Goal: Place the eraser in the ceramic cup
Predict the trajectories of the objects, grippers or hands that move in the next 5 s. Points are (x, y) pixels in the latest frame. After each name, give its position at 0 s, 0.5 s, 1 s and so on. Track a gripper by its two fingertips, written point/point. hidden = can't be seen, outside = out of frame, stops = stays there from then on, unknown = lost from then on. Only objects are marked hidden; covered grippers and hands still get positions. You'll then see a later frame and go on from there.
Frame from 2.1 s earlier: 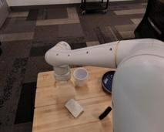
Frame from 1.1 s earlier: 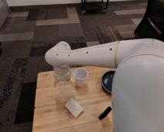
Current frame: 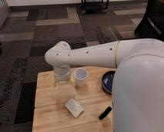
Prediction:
robot's right gripper: (58, 86)/(74, 85) (58, 86)/(74, 85) (58, 86)/(74, 85) (58, 86)/(74, 85) (59, 85)/(75, 84) (62, 83)/(77, 85) (62, 83)/(77, 85) (62, 83)/(77, 85) (66, 83)/(81, 85) (77, 81)/(93, 85) (91, 86)/(107, 93)

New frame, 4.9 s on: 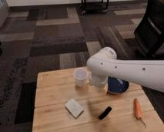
black eraser: (105, 113) (105, 113) (105, 113) (105, 113) (105, 113) (105, 113) (105, 113) (105, 113) (105, 111) (106, 100) (104, 82)
robot's right gripper: (89, 86)/(106, 92) (94, 91)/(111, 100) (94, 91)/(110, 100) (94, 91)/(110, 100) (94, 91)/(111, 100) (101, 95)/(117, 108) (100, 103)/(117, 116) (101, 106)/(116, 117) (106, 108)/(108, 110) (107, 94)/(109, 95) (106, 75)/(107, 76)

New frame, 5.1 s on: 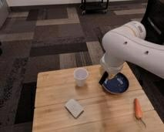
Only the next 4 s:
black eraser: (104, 78) (103, 78) (98, 71) (84, 72) (78, 68) (78, 66) (79, 66) (80, 67) (81, 68)
robot's right gripper: (106, 75)/(108, 75) (106, 74)/(108, 75) (98, 67)/(100, 67) (82, 68)/(83, 68) (78, 64)/(79, 64) (79, 63)/(80, 63) (81, 65)/(83, 65) (78, 65)/(87, 66) (73, 64)/(92, 66)

